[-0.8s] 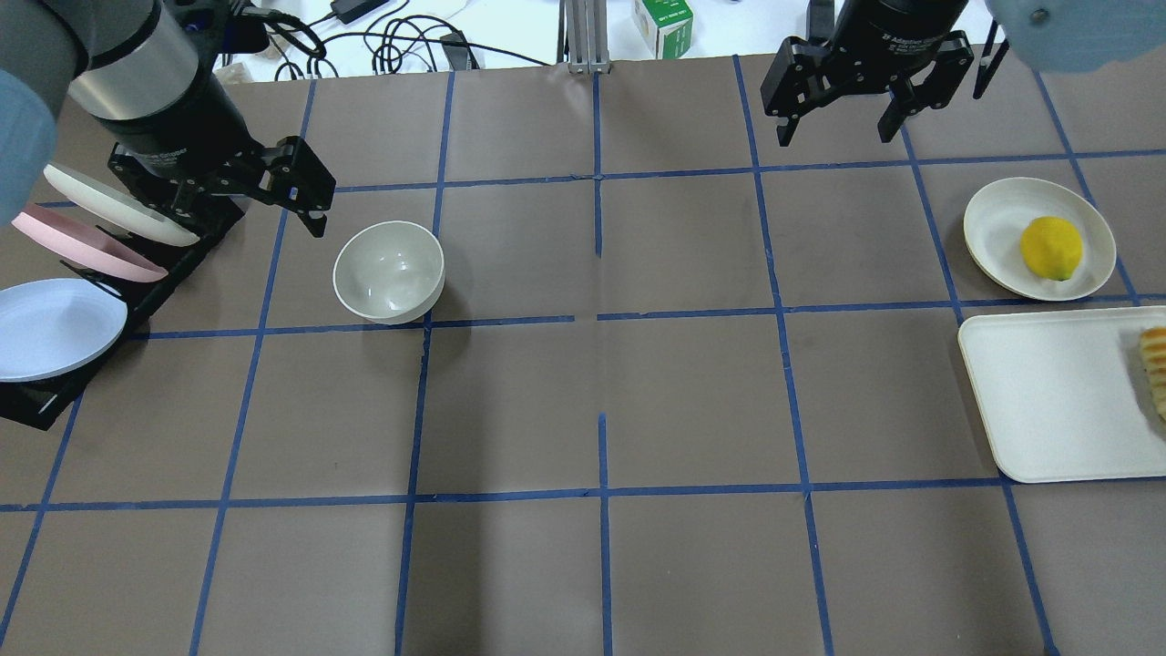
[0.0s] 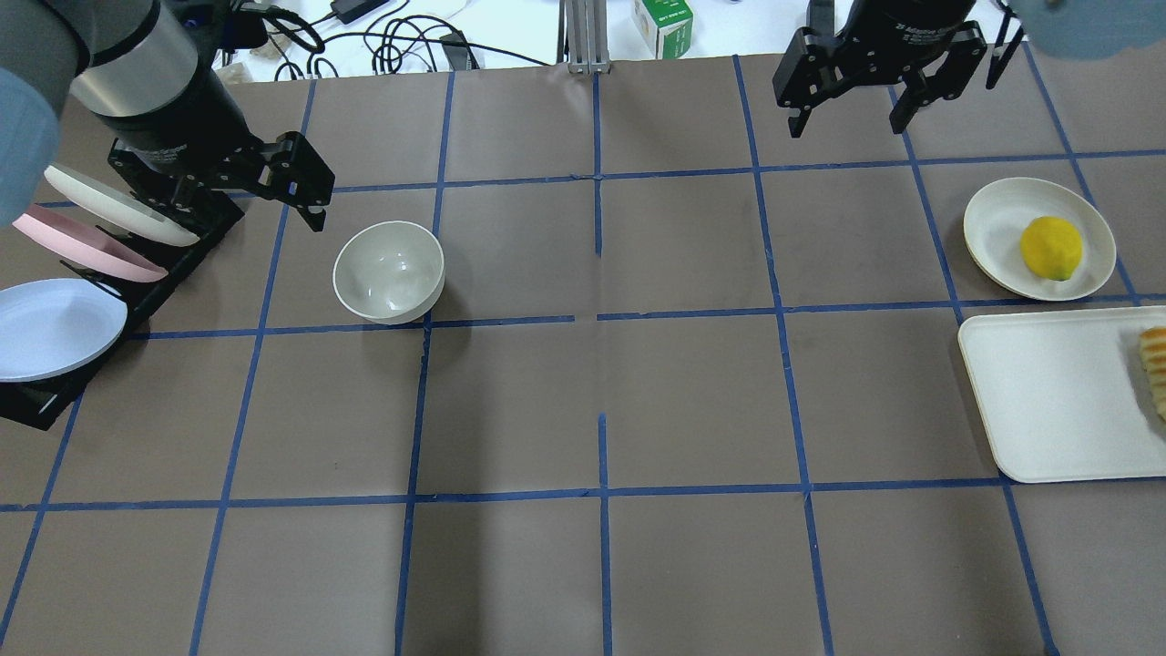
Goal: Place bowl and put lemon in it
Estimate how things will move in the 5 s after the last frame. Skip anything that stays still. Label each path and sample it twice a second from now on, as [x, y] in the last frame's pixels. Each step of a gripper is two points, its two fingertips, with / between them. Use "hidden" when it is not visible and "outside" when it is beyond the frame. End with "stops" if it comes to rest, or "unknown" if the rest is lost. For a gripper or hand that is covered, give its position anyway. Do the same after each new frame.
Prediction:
white bowl: [388, 272] [388, 272] [388, 272] [388, 272] [388, 272] [390, 269] [392, 265] [414, 261] [548, 254] [579, 275] [605, 293]
yellow lemon: [1051, 248] [1051, 248] [1051, 248] [1051, 248] [1051, 248] [1081, 231] [1114, 213] [1128, 191] [1031, 155] [921, 160] [827, 164]
robot's left gripper: [224, 223]/[319, 223] [209, 222]/[301, 219] [222, 210]/[302, 208] [272, 237]/[338, 241] [300, 262]/[360, 266] [331, 276]/[372, 278] [354, 275]/[354, 275] [388, 247]/[388, 247] [499, 262]/[499, 262] [546, 284]/[546, 284] [551, 293]/[568, 291]
robot's right gripper: [796, 132]/[889, 128] [982, 127]/[1075, 122] [1101, 141]/outside [1042, 197]/[1110, 181] [1020, 242]/[1077, 227] [1034, 249]/[1070, 240] [1087, 216]/[1129, 207] [1130, 170]/outside [990, 157]/[1050, 149] [819, 163]/[877, 157] [791, 170]/[849, 163]

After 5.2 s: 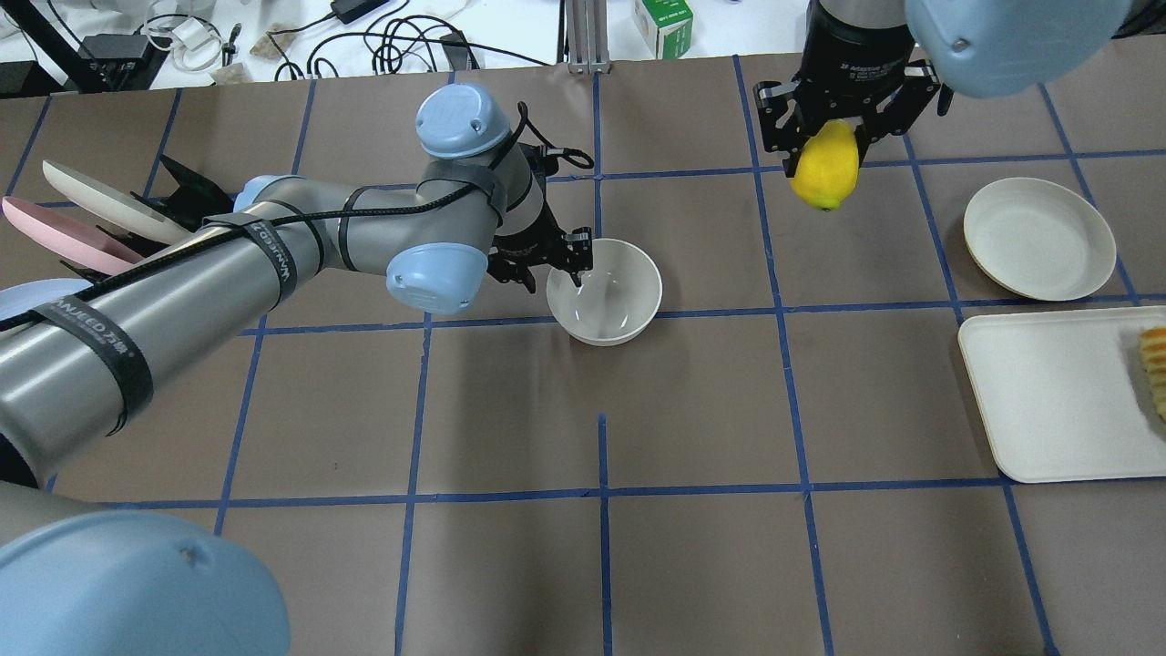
yellow lemon: [827, 164] [805, 167] [704, 199] [627, 247] [605, 298] stops
robot's left gripper: [537, 284]/[574, 278] [475, 244]/[541, 235] [387, 202]/[462, 199] [325, 198]/[407, 196] [313, 203]/[400, 197] [311, 221]/[399, 217] [310, 222]/[397, 217] [302, 219]/[389, 213] [296, 215]/[381, 208] [281, 220]/[369, 219] [258, 229]/[348, 233]
robot's right gripper: [791, 170]/[848, 163] [781, 167]/[836, 160] [683, 201]/[730, 196] [590, 257]/[631, 252] [590, 303]/[629, 297] [580, 298]/[638, 291] [618, 236]/[693, 230] [729, 212]/[821, 207] [748, 214]/[844, 209] stops

